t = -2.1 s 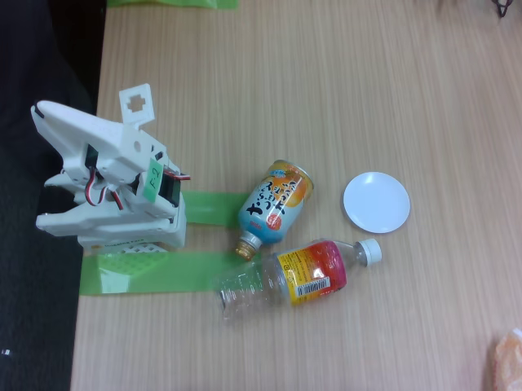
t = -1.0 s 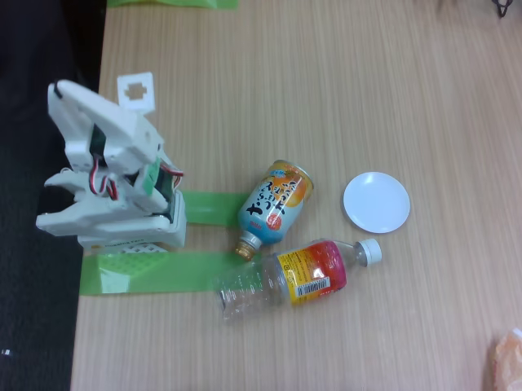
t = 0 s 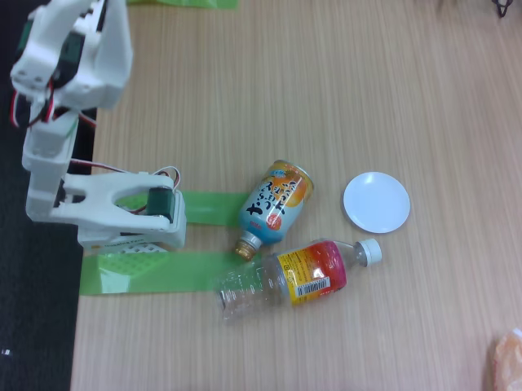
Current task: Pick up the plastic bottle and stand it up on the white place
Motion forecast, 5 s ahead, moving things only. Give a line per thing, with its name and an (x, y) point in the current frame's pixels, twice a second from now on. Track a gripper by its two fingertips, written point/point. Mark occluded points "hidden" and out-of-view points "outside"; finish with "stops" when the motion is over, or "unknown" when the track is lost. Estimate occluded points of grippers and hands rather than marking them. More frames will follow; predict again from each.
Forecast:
gripper: outside (339, 16)/(339, 16) (397, 117)/(406, 86) (426, 133)/(447, 117) (389, 155)/(416, 161) (384, 171)/(413, 184) (379, 205)/(427, 234) (371, 221)/(416, 252) (362, 229)/(405, 260) (360, 220)/(404, 248) (353, 226)/(395, 255)

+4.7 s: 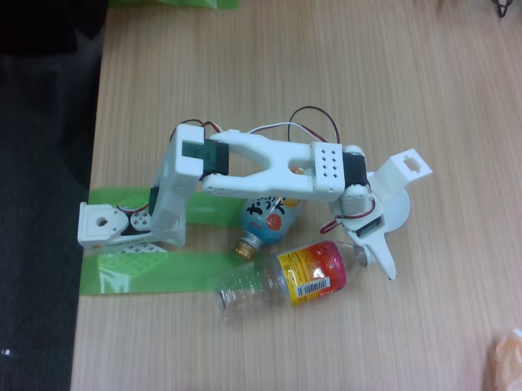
clear plastic bottle with red-yellow label: (294, 277) (294, 277) (294, 279) (294, 281) (295, 284) (293, 282) (284, 269) (275, 257) (261, 209) (277, 135) (344, 99)
gripper: (352, 225)/(394, 254) (358, 232)/(400, 262) (362, 244)/(402, 278) (366, 245)/(407, 279) (366, 249)/(382, 262) (366, 247)/(378, 257) (367, 237)/(380, 247) (361, 202)/(375, 211) (335, 121)/(350, 125) (316, 30)/(330, 31) outside

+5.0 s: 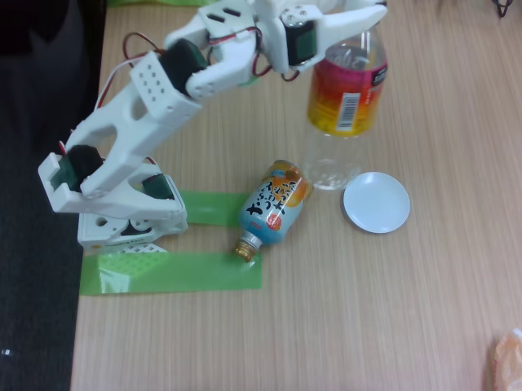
clear plastic bottle with red-yellow label: (344, 99) (362, 101) (380, 103) (405, 122) (411, 138) (406, 145) (398, 148) (387, 143) (376, 139) (368, 132) (365, 129)
gripper: outside outside/(389, 0) (407, 23)/(416, 33) (445, 49)/(454, 60) (452, 69)/(461, 80) (452, 74)/(462, 84) (433, 88)/(442, 98) (424, 85)/(433, 95) (405, 76)/(413, 87) (386, 65)/(391, 74) (374, 46)/(382, 53)

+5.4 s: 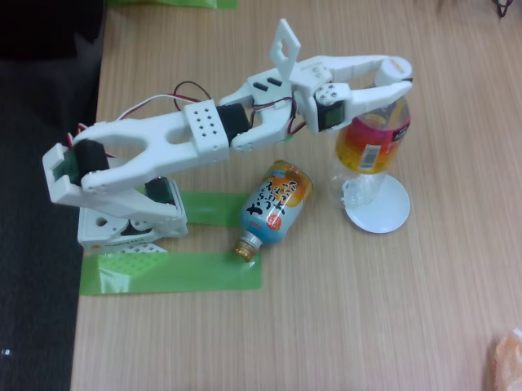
clear plastic bottle with red-yellow label: (371, 138) (379, 123) (385, 111) (387, 127) (396, 148) (397, 149) (398, 149) (398, 147) (399, 147) (399, 152) (399, 155)
gripper: (398, 59)/(407, 66) (403, 51)/(412, 58) (400, 36)/(409, 46) (415, 68)/(423, 78) (429, 83)/(437, 94) (432, 84)/(440, 94) (433, 85)/(441, 96) (431, 82)/(439, 92) (428, 79)/(436, 88) (430, 85)/(438, 94) (430, 90)/(439, 99)

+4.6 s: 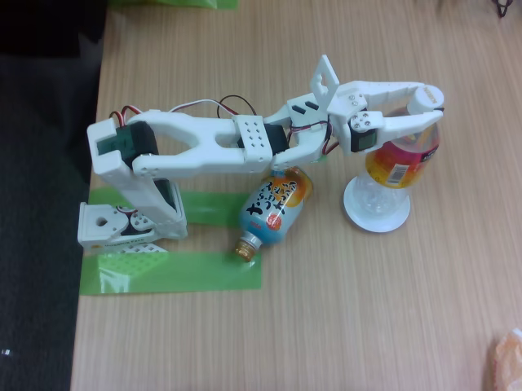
clear plastic bottle with red-yellow label: (399, 153) (400, 156) (401, 160) (403, 163) stops
gripper: (430, 87)/(439, 96) (430, 90)/(439, 99) (428, 100)/(441, 114) (431, 106)/(444, 121) (431, 108)/(449, 129) (424, 103)/(444, 127) (377, 86)/(386, 109) (302, 67)/(263, 56) (297, 116)/(256, 74) (280, 120)/(247, 64) (296, 136)/(292, 125)

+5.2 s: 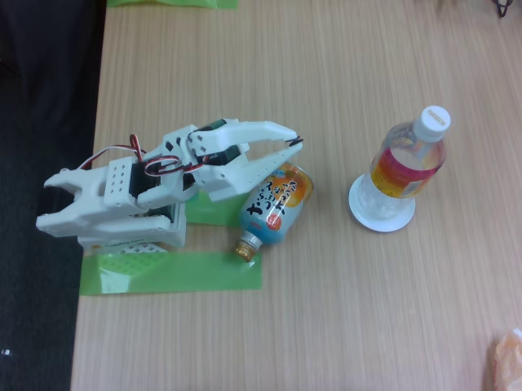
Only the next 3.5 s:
gripper: (296, 137)/(296, 136) (291, 131)/(291, 130) (254, 116)/(254, 116) (199, 89)/(199, 89) (169, 102)/(168, 102) (83, 100)/(83, 100) (35, 108)/(35, 108) (35, 108)/(35, 108)

